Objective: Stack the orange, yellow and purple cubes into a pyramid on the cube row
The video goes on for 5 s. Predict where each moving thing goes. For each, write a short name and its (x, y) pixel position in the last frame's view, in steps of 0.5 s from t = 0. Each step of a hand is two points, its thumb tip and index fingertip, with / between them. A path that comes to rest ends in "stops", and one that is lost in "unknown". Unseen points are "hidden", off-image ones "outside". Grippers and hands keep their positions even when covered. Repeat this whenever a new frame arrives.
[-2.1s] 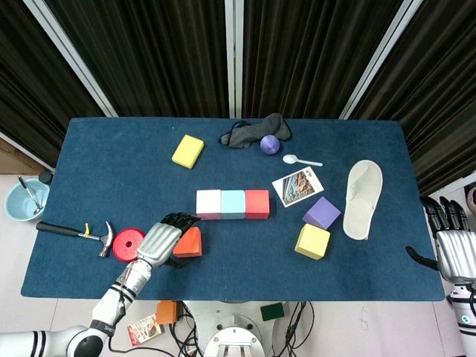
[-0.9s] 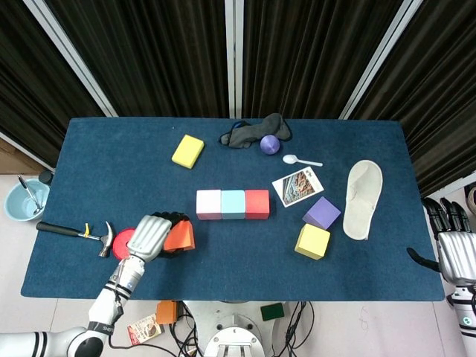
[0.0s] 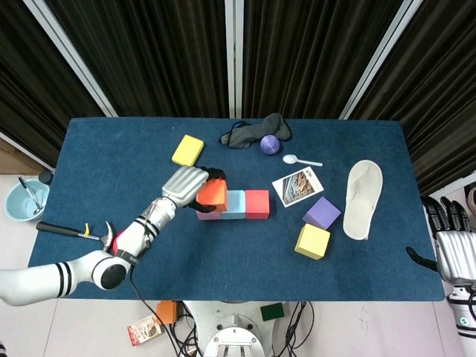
orange cube: (212, 196) (220, 196) stops
left robot hand: (216, 208)/(225, 177) (225, 208)/(234, 178) (225, 208)/(234, 178) (225, 208)/(234, 178) (225, 208)/(234, 178) (224, 208)/(234, 178) (226, 209)/(235, 179) stops
right robot hand: (406, 248)/(421, 196) (408, 248)/(424, 198) (409, 249)/(425, 199) (409, 249)/(425, 199) (410, 250)/(425, 199) (410, 249)/(426, 200) (411, 250)/(428, 200) stops

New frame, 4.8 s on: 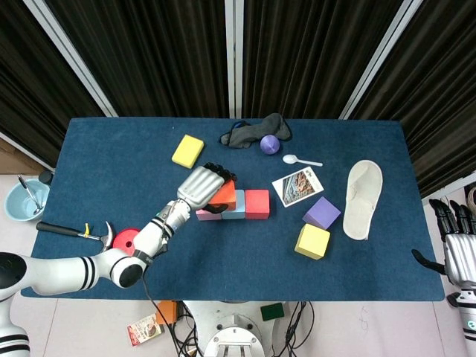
yellow cube: (312, 242) (312, 242) (312, 242) (312, 242) (312, 242) (312, 242) (312, 242) (304, 239) (294, 219) (276, 200) (260, 192)
left robot hand: (228, 206)/(237, 178) (229, 207)/(237, 180) (229, 208)/(239, 181) (228, 210)/(239, 178) (206, 206)/(213, 166) (172, 199)/(172, 156) (156, 199)/(152, 158) (139, 206)/(133, 164) (128, 213)/(120, 171) (125, 217)/(117, 175) (127, 218)/(118, 177)
right robot hand: (412, 250)/(430, 200) (413, 250)/(430, 200) (413, 251)/(431, 200) (411, 250)/(428, 199) (372, 256)/(360, 214) (332, 252)/(313, 224) (321, 250)/(302, 228) (318, 249)/(299, 221) (308, 231)/(298, 197) (287, 213)/(284, 175) (268, 206)/(267, 166)

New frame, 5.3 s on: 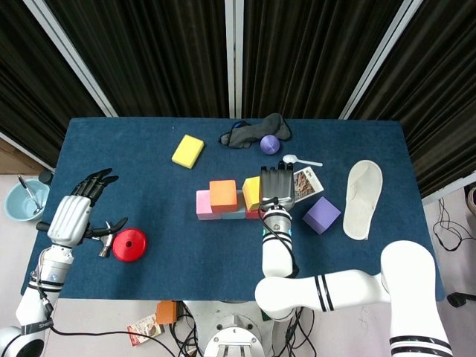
right robot hand: (265, 208)/(263, 167) (262, 208)/(260, 168) (263, 209)/(256, 162) (267, 208)/(254, 164) (272, 205)/(253, 168) (272, 203)/(256, 168) (270, 205)/(258, 169) (264, 207)/(255, 169) (260, 207)/(251, 170) stops

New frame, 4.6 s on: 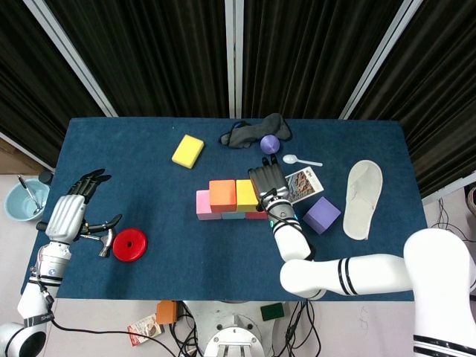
purple cube: (321, 215) (321, 215) (321, 215) (321, 215) (321, 215) (321, 215) (320, 214) (314, 205) (285, 191) (249, 188) (239, 188)
left robot hand: (121, 215)/(112, 176) (120, 215)/(110, 176) (122, 215)/(112, 176) (121, 214)/(111, 175) (124, 214)/(113, 175) (123, 214)/(111, 175) (119, 213)/(107, 174) (115, 213)/(102, 174) (111, 213)/(97, 174) (109, 213)/(94, 174) (106, 212)/(91, 175)
right robot hand: (258, 208)/(249, 170) (257, 208)/(248, 170) (258, 210)/(247, 168) (269, 213)/(255, 163) (317, 219)/(296, 173) (329, 221)/(307, 186) (329, 222)/(308, 194) (326, 216)/(307, 185) (300, 204)/(283, 167) (262, 200)/(246, 162) (250, 202)/(232, 163)

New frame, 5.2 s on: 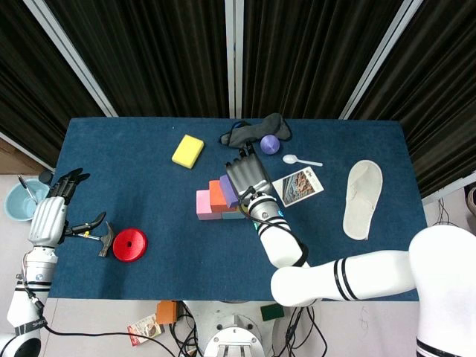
right robot hand: (247, 203)/(227, 164) (245, 205)/(219, 156) (250, 196)/(221, 161) (250, 198)/(221, 167) (249, 199)/(220, 168) (249, 194)/(226, 158) (243, 201)/(222, 163) (245, 202)/(226, 164) (246, 202)/(227, 164) (245, 202)/(225, 163) (245, 203)/(222, 160)

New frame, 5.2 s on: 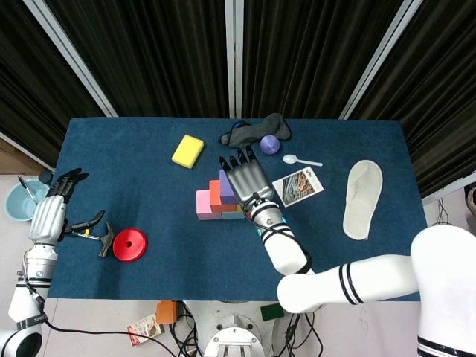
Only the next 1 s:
left robot hand: (104, 210)/(88, 174) (74, 220)/(61, 181) (63, 245)/(53, 205)
right robot hand: (245, 204)/(221, 158) (295, 197)/(284, 142) (363, 229)/(365, 179)

